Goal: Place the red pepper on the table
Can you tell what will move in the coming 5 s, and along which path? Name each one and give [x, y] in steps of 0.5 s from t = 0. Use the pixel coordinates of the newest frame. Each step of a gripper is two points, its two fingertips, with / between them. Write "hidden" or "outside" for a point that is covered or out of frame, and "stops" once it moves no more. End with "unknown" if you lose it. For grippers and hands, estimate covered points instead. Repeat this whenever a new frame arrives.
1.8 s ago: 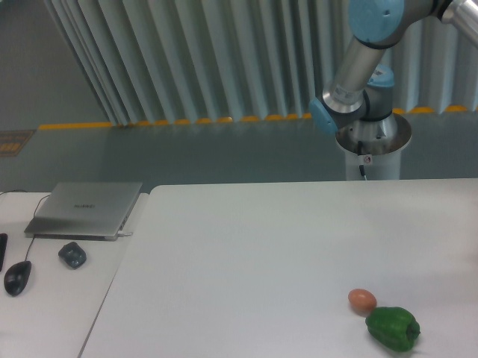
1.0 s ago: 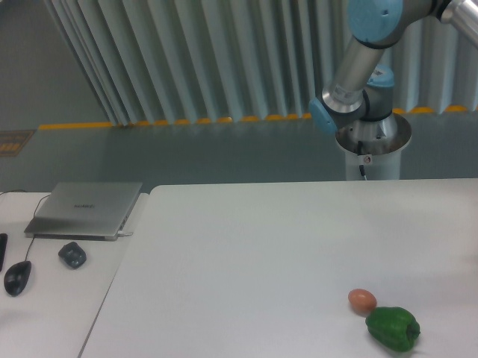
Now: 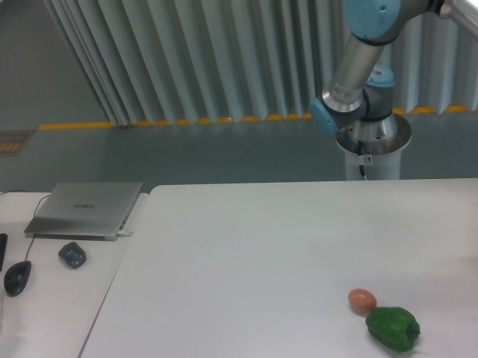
red pepper: hidden hidden hidden hidden hidden hidden hidden [477, 244] [453, 251] [423, 266] [392, 279]
gripper: outside outside outside outside outside outside outside outside [459, 258]/[446, 248] [435, 272]/[421, 262] [400, 285]/[388, 275]

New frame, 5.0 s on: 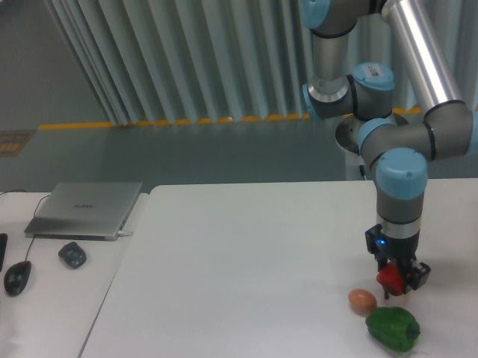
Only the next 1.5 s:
gripper: [400, 285]/[388, 275] [396, 289]/[383, 277] [407, 294]/[376, 267] [414, 286]/[390, 256]

